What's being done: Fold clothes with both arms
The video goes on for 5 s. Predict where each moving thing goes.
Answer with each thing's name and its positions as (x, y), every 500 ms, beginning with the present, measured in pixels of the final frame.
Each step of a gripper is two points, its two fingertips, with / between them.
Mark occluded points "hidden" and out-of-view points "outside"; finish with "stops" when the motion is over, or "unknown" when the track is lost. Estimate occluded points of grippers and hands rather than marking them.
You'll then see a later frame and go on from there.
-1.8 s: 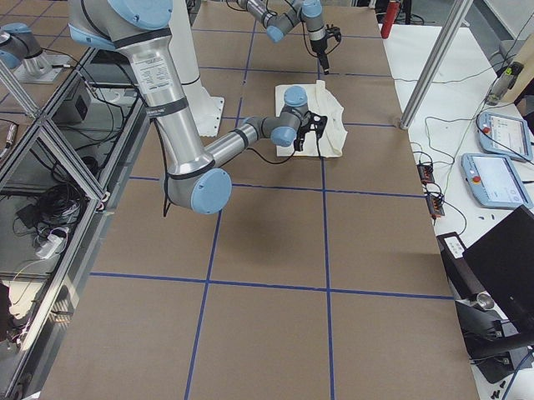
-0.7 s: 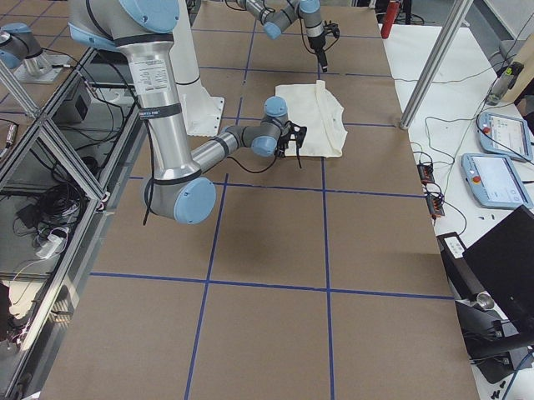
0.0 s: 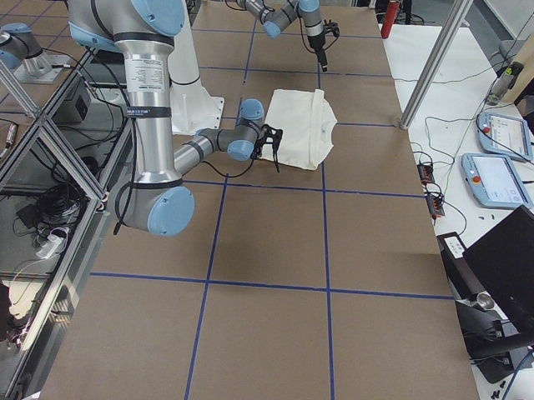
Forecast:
cream-white shirt: (298, 128) (278, 136) (270, 138) stops
robot's left gripper: (321, 62)/(325, 71) (318, 63)/(322, 72) (294, 77)/(298, 85) (270, 90)/(275, 97) (271, 92)/(276, 99) (271, 93)/(275, 99) (269, 95)/(273, 101) (270, 97)/(271, 100) (272, 97)/(272, 98) (269, 94)/(273, 100) (268, 92)/(273, 101)
robot's right gripper: (261, 155)/(260, 155) (222, 148)/(222, 149) (231, 130)/(227, 140) (258, 118)/(251, 137) (262, 117)/(254, 136) stops

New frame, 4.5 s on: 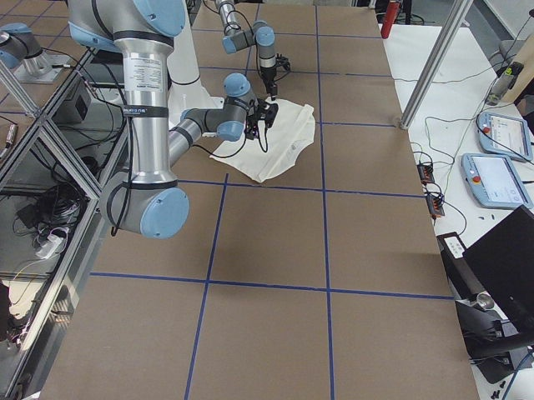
cream-white shirt: (270, 138) (270, 138) (270, 138) (270, 138) (274, 135) (284, 130) (293, 125) (302, 121) (306, 121) stops
robot's left gripper: (269, 94)/(273, 100) (268, 92)/(273, 101) (268, 95)/(273, 102) (270, 99)/(271, 100) (273, 98)/(273, 98) (297, 91)/(297, 91) (326, 92)/(327, 93) (343, 101)/(343, 101) (349, 98)/(350, 100) (346, 93)/(349, 100) (328, 75)/(330, 84)
robot's right gripper: (264, 118)/(256, 137) (264, 118)/(257, 137) (264, 118)/(257, 137) (265, 118)/(257, 137) (265, 119)/(257, 138) (265, 119)/(258, 138) (267, 119)/(259, 139) (267, 121)/(259, 140) (267, 122)/(259, 141) (270, 129)/(263, 147) (272, 120)/(267, 135)

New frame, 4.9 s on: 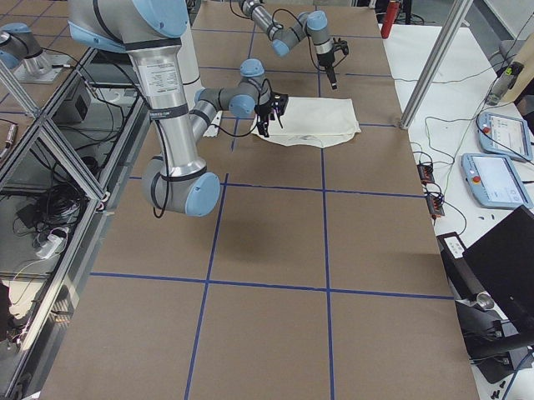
robot's left gripper: (331, 80)/(334, 89) (313, 64)/(315, 72) (309, 65)/(310, 73) (308, 66)/(309, 73) (308, 66)/(309, 74) (307, 68)/(307, 75) (303, 71)/(304, 79) (299, 75)/(300, 82) (298, 75)/(299, 83) (282, 81)/(286, 87) (258, 93)/(267, 100)
robot's right gripper: (272, 121)/(267, 137) (264, 119)/(264, 132) (256, 126)/(260, 137) (254, 129)/(259, 139) (255, 131)/(259, 141) (260, 133)/(264, 143) (263, 139)/(266, 149) (265, 137)/(268, 148) (275, 128)/(279, 139) (278, 116)/(281, 130) (278, 114)/(279, 129)

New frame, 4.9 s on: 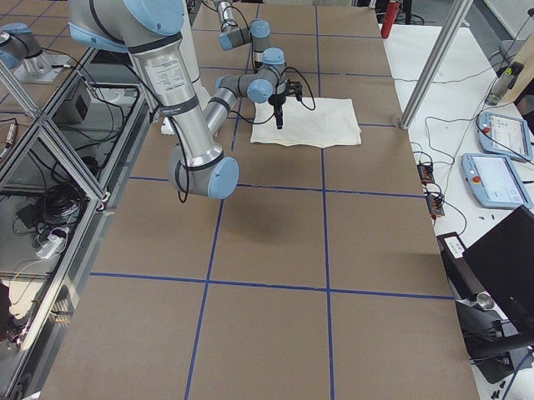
robot's left gripper: (261, 92)/(269, 99) (255, 95)/(264, 102) (256, 97)/(262, 102) (255, 99)/(259, 103) (256, 100)/(256, 100) (255, 96)/(255, 96) stops
robot's right gripper: (278, 114)/(280, 128) (278, 114)/(279, 129) (278, 114)/(279, 129) (278, 116)/(280, 130) (278, 117)/(279, 131) (270, 119)/(265, 133) (265, 127)/(259, 141) (265, 129)/(258, 143) (264, 133)/(259, 142) (264, 135)/(263, 137) (264, 134)/(264, 135)

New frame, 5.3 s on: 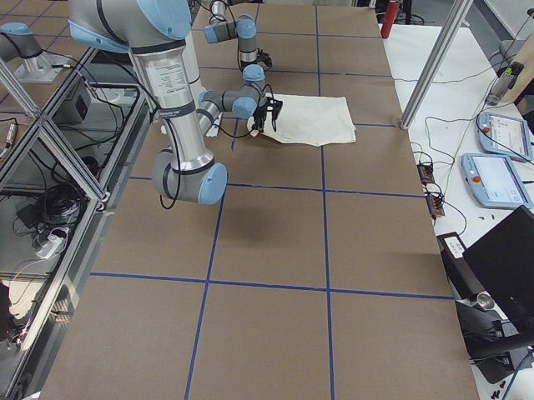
cream-white shirt: (301, 118) (291, 116) (296, 115) (303, 115) (309, 114) (311, 114) stops
robot's left gripper: (252, 95)/(252, 96) (234, 92)/(235, 92) (238, 85)/(238, 85) (269, 77)/(269, 77) (293, 80)/(293, 80) (308, 80)/(309, 80) (313, 82)/(314, 83) (320, 73)/(326, 80) (323, 64)/(329, 72) (306, 73)/(310, 78) (300, 85)/(304, 88)
robot's right gripper: (262, 132)/(261, 132) (252, 129)/(252, 129) (258, 123)/(258, 124) (288, 117)/(288, 118) (313, 114)/(312, 114) (323, 111)/(323, 112) (328, 112)/(327, 114) (337, 102)/(330, 115) (325, 101)/(318, 115) (329, 104)/(324, 118) (338, 112)/(334, 127)

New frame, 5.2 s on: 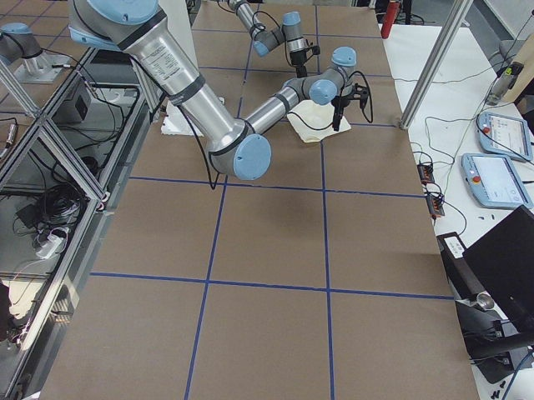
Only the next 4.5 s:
cream-white shirt: (315, 113) (315, 113) (314, 113) (311, 112) (309, 112) stops
robot's left gripper: (303, 87)/(306, 90) (302, 92)/(304, 94) (293, 98)/(295, 99) (285, 102)/(287, 103) (275, 106)/(276, 107) (265, 102)/(266, 103) (258, 91)/(259, 92) (284, 63)/(283, 64) (311, 32)/(308, 37) (315, 3)/(309, 11)
robot's right gripper: (340, 115)/(336, 130) (342, 120)/(339, 137) (345, 123)/(341, 140) (346, 127)/(343, 143) (347, 129)/(345, 145) (348, 130)/(346, 147) (347, 135)/(345, 152) (335, 151)/(334, 169) (315, 185)/(317, 205) (291, 227)/(295, 252)

